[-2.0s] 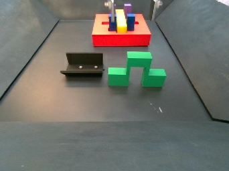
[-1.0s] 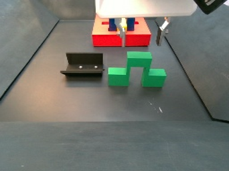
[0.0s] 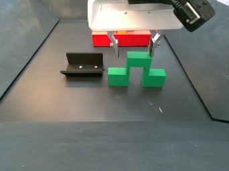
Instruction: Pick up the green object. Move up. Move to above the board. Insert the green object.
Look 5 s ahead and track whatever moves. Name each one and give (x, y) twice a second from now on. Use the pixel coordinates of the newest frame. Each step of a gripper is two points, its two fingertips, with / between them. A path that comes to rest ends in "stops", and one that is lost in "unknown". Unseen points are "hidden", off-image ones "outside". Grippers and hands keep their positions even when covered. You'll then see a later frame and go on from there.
green arch-shaped block: (137, 70) (137, 70) (138, 70) (139, 69) (139, 69) (138, 69) (137, 69) (139, 45) (150, 0) hidden hidden
gripper: (117, 55)/(149, 55) (122, 57)/(153, 56) (124, 66)/(153, 65) (131, 65)/(145, 65) (130, 64)/(143, 63) (131, 65)/(144, 65) (129, 65)/(142, 64) (131, 41)/(146, 41) outside outside outside

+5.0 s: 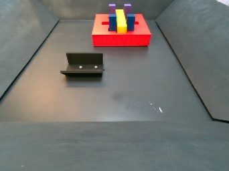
green arch-shaped block: hidden hidden hidden hidden (117, 0) (118, 2) (119, 3) (118, 4) (118, 5) (120, 6) (122, 7)
gripper: outside outside outside outside outside outside outside outside (113, 0)/(122, 0) (114, 1)/(123, 0) (116, 1)/(125, 1)

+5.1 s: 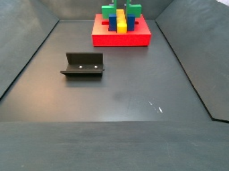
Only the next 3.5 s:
green arch-shaped block: (122, 7) (120, 9) (119, 11) (119, 12) (120, 13) (121, 14) (120, 15) (120, 20)
gripper: (116, 1)/(125, 1) (114, 3)/(123, 3) (114, 6)/(123, 5) (114, 6)/(122, 6) (114, 7)/(123, 7) (116, 9)/(125, 9) (114, 11)/(123, 11) (115, 18)/(123, 18)

